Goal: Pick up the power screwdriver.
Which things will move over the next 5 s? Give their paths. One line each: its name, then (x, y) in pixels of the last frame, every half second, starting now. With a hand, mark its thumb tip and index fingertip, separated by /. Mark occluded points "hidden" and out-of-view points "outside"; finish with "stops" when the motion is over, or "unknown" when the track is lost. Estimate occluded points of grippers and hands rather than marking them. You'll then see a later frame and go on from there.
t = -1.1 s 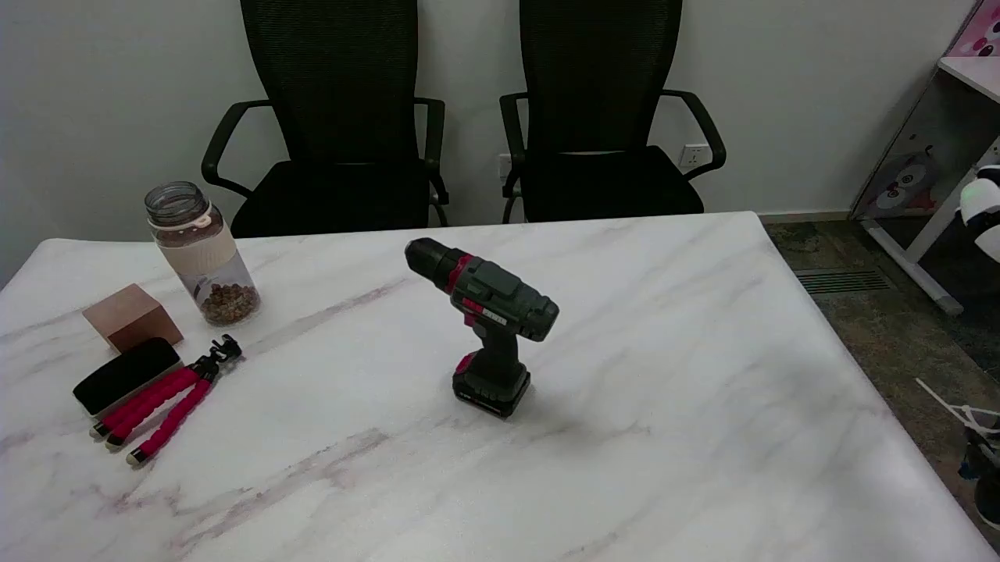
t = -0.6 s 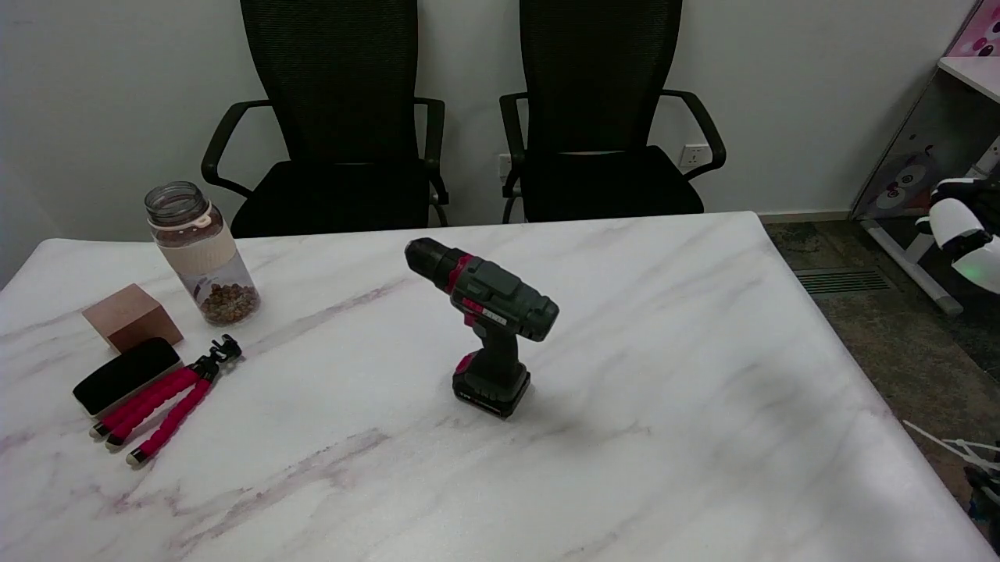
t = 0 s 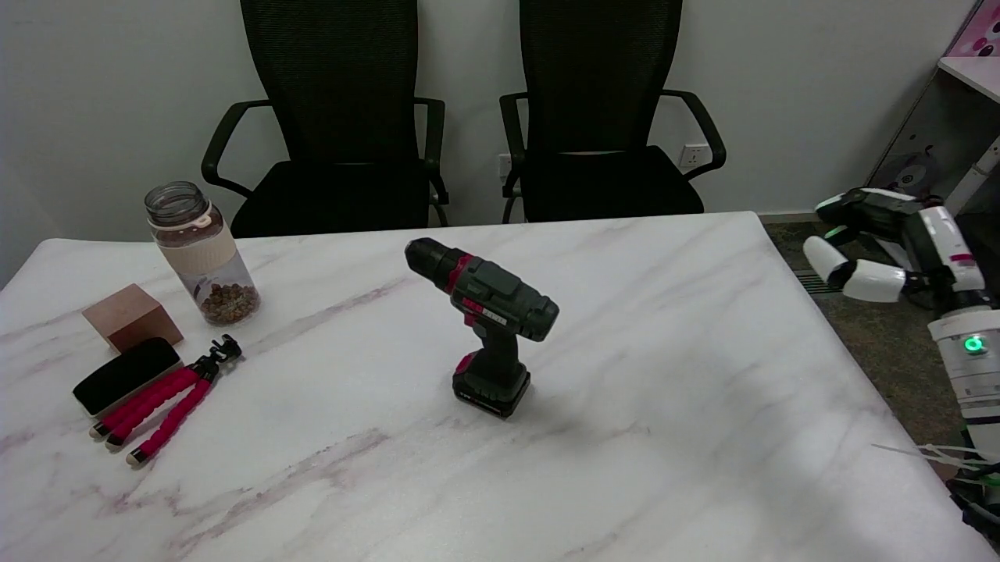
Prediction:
five-fingered robot hand: (811, 244)/(817, 211) (767, 281)/(772, 250) (721, 307)/(728, 267) (665, 323)/(675, 266) (608, 340)/(623, 266) (577, 362)/(587, 270) (561, 389)/(562, 279) (542, 400)/(538, 281) (517, 390)/(516, 273) (493, 381)/(494, 265) (471, 365)/(477, 260)

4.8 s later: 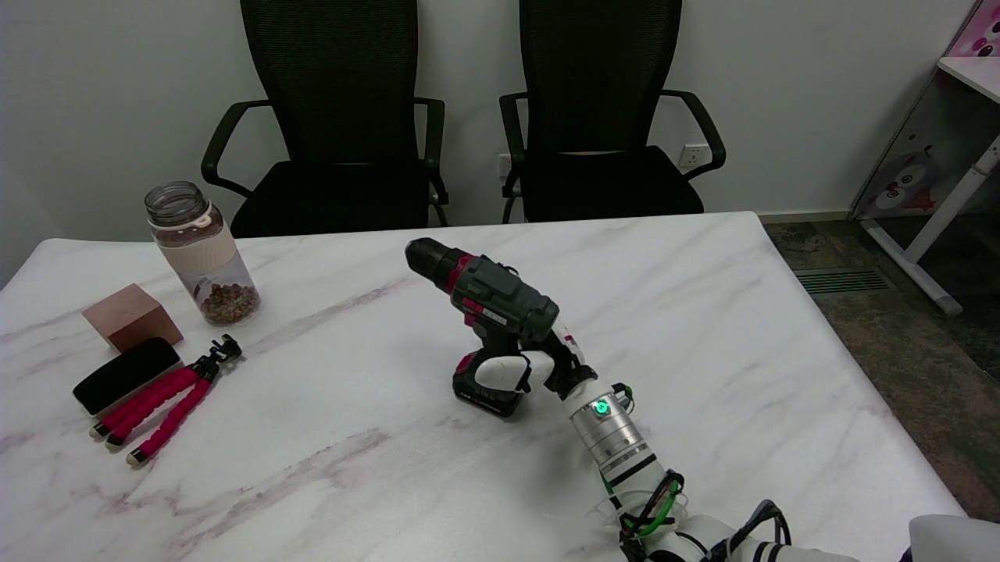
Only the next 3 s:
black and red power screwdriver: (487, 322) (484, 322) (486, 322) (493, 323) (495, 321) (493, 299) (486, 249)
five-fingered robot hand: (478, 375)/(481, 261) (459, 350)/(471, 260) (449, 336)/(465, 273) (446, 329)/(460, 297) (443, 324)/(461, 299) (440, 302)/(457, 278) (432, 254)/(449, 231)

